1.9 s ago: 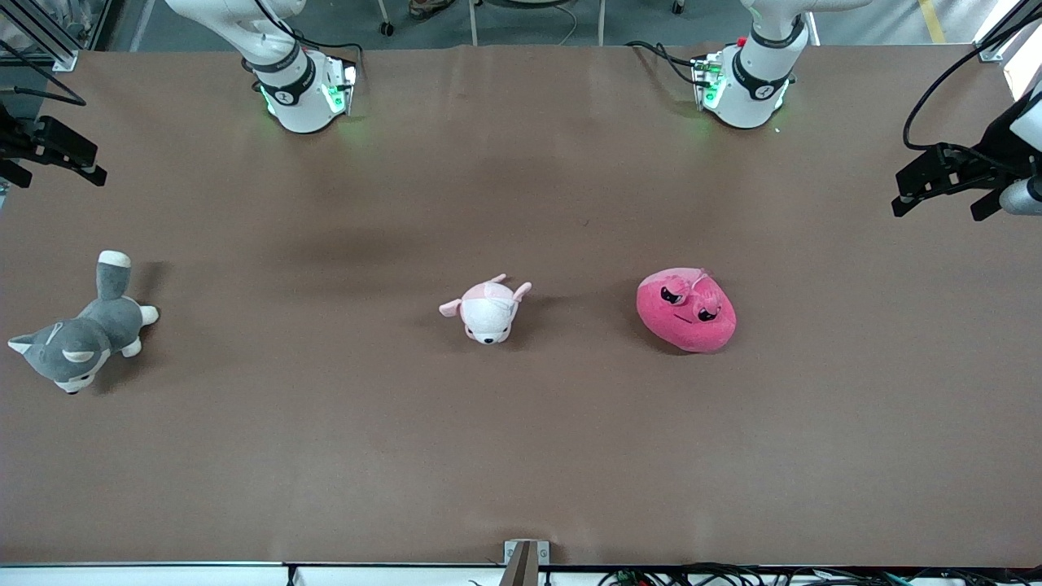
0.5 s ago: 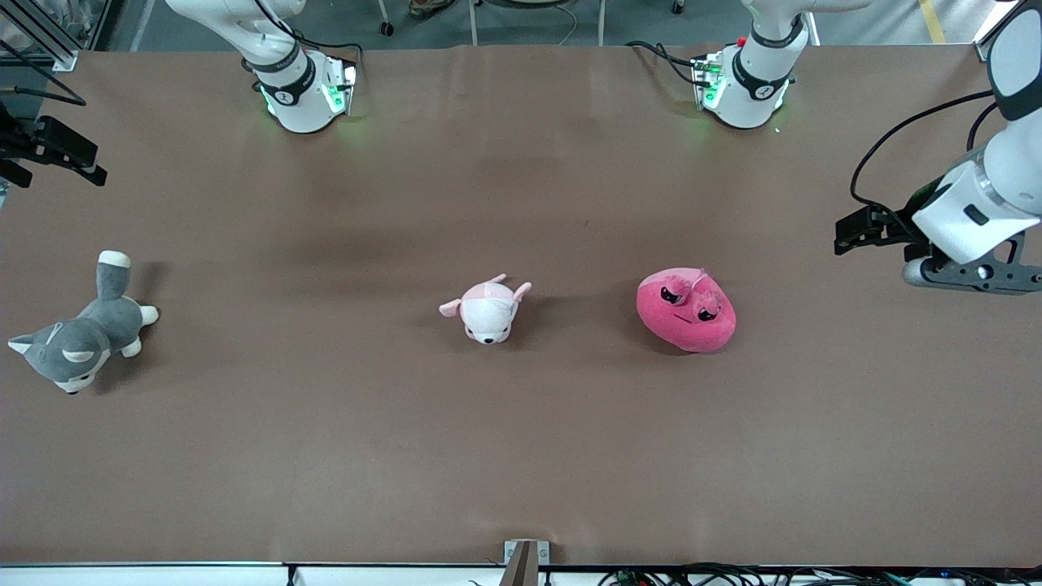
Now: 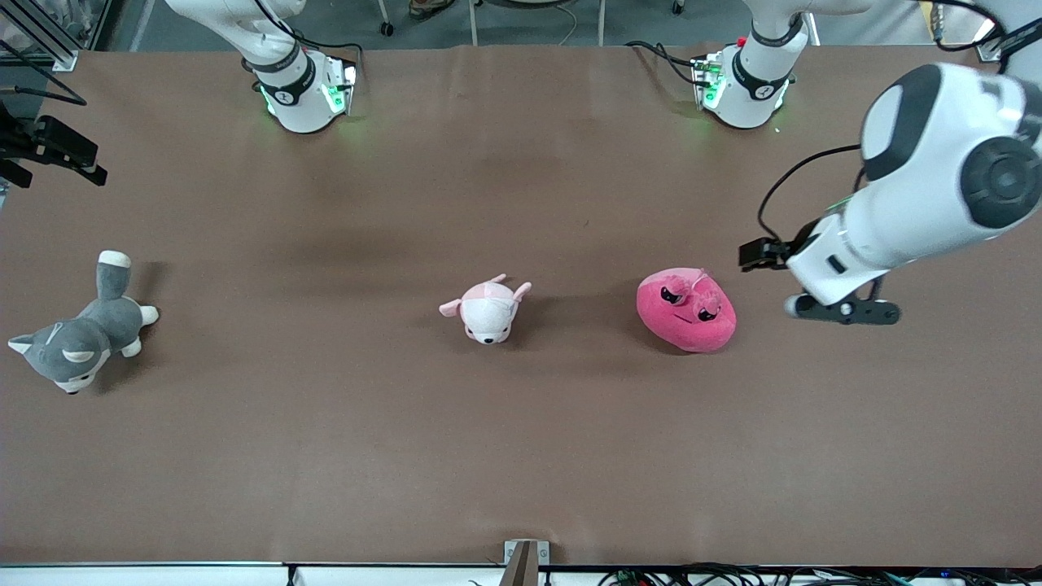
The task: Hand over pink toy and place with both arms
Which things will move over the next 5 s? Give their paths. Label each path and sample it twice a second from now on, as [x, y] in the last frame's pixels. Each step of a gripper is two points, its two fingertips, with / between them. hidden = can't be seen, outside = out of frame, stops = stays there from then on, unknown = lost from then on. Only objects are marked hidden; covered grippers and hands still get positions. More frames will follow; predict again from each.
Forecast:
round bright pink plush toy: [685, 309] [685, 309] [685, 309] [685, 309] [685, 309] [685, 309] [630, 286] [570, 260] [519, 226] [499, 209] [497, 208]
robot's left gripper: [747, 266]/[804, 271] [712, 293]/[764, 298] [689, 305]/[737, 309] [683, 308]/[728, 310] [690, 305]/[725, 306] [701, 300]/[712, 300] [693, 296]/[699, 296] [598, 242]/[605, 240] [515, 190]/[521, 189] [491, 169]/[497, 168] [489, 169]/[495, 168]
robot's right gripper: [32, 181]/[102, 179] [32, 182]/[102, 179] [34, 180]/[103, 178] [34, 180]/[104, 177] [35, 179]/[104, 176] [34, 179]/[103, 176] [48, 207]/[112, 207] [80, 245]/[136, 253] [205, 221]/[244, 257] [316, 191]/[347, 235] [407, 165]/[434, 209]

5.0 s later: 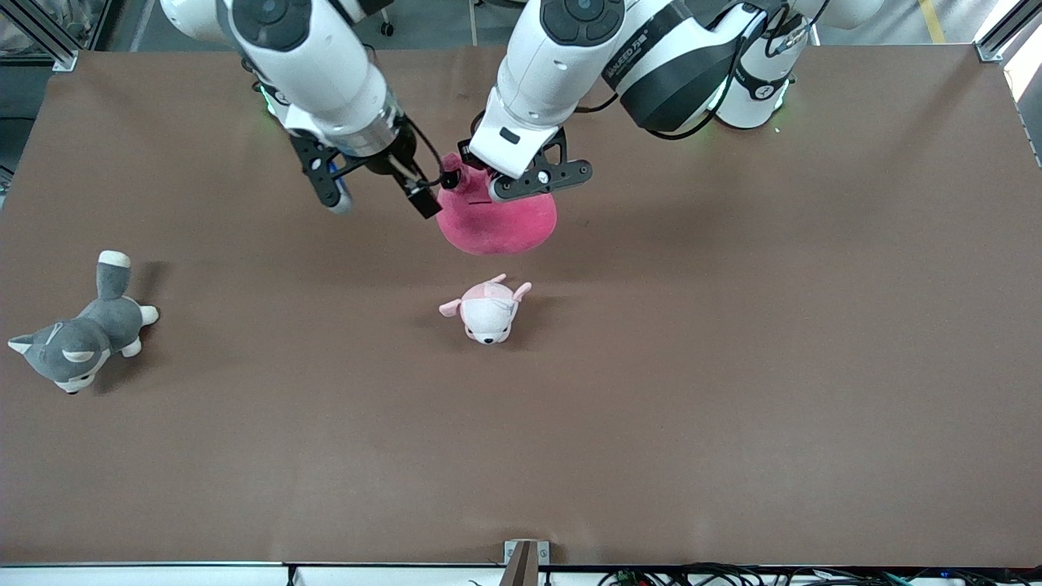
round bright pink plush toy: [497, 208] [495, 208] [496, 208] [489, 211] [447, 228] [383, 254] [325, 277] [287, 293] [277, 298] [270, 304] [269, 304]
robot's left gripper: [489, 169]/[495, 168] [489, 170]/[495, 168] [489, 170]/[496, 169] [489, 171]/[496, 170] [483, 146]/[532, 138] [585, 122]/[649, 113] [729, 157]/[797, 153] [812, 168]/[878, 172] [842, 202]/[907, 202] [868, 214]/[936, 213] [903, 216]/[972, 213]
robot's right gripper: [409, 164]/[435, 209] [442, 160]/[464, 196] [452, 177]/[458, 187] [453, 179]/[457, 186] [437, 189]/[441, 195] [350, 231]/[353, 236] [284, 263]/[287, 267] [239, 277]/[242, 281] [234, 283]/[245, 294] [159, 297]/[201, 312] [83, 309]/[142, 311]

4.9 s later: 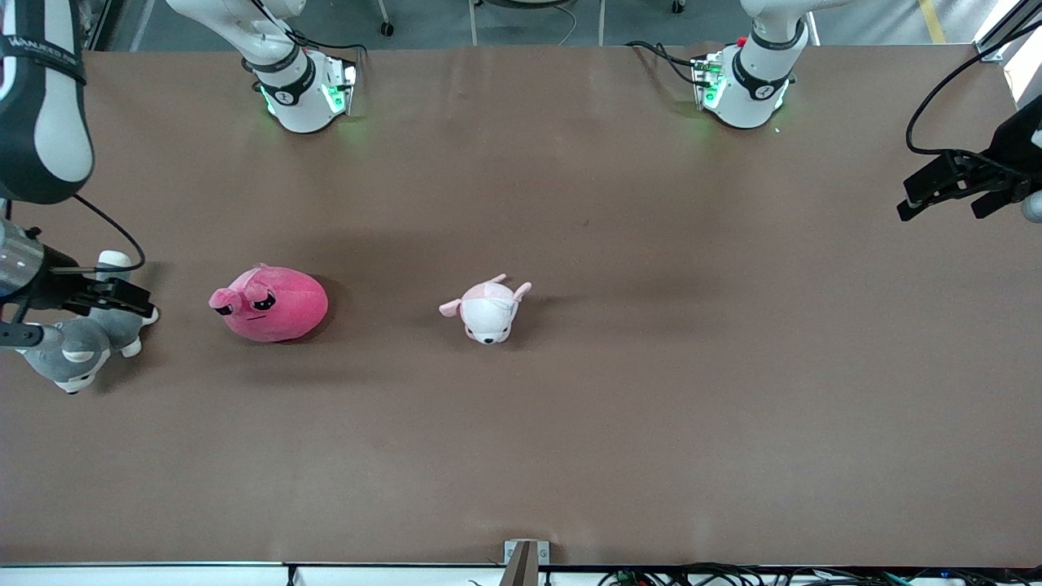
robot's right gripper: [89, 310]/[147, 312] [62, 303]/[124, 303] [95, 273]/[156, 272] [75, 250]/[139, 250] [53, 220]/[117, 222] [53, 188]/[119, 189] [38, 175]/[107, 175] [27, 178]/[98, 178] [37, 177]/[106, 177] stops

